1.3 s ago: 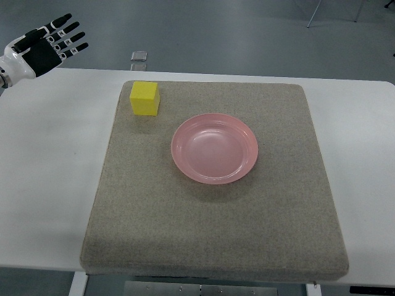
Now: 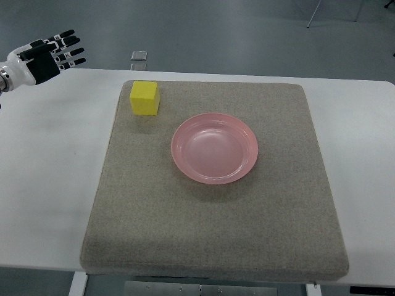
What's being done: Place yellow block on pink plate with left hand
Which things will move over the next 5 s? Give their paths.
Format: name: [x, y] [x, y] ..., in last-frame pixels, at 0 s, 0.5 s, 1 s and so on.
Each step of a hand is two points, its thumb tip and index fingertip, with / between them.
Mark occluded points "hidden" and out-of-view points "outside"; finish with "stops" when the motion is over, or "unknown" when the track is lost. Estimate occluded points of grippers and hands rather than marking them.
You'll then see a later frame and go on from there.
yellow block: [145, 98] [145, 98] [145, 98] [145, 98] [145, 98] [144, 96] [147, 93] [177, 120] [202, 141] [210, 145] [209, 146]
white and black robot hand: [79, 39]/[73, 31] [117, 60]/[119, 25] [134, 93]/[149, 52] [138, 108]/[157, 69] [139, 116]/[157, 79] [137, 111]/[149, 77] [140, 106]/[152, 74] [168, 132]/[189, 103] [191, 151]/[218, 125] [197, 144]/[223, 114] [193, 122]/[216, 76]

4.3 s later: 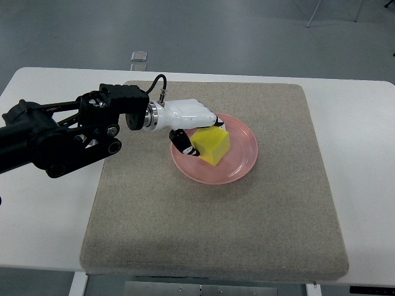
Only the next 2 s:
white and black robot hand: [199, 154]/[225, 130] [195, 132]/[219, 93] [191, 109]/[213, 55] [164, 57]/[162, 13] [137, 29]/[132, 4]

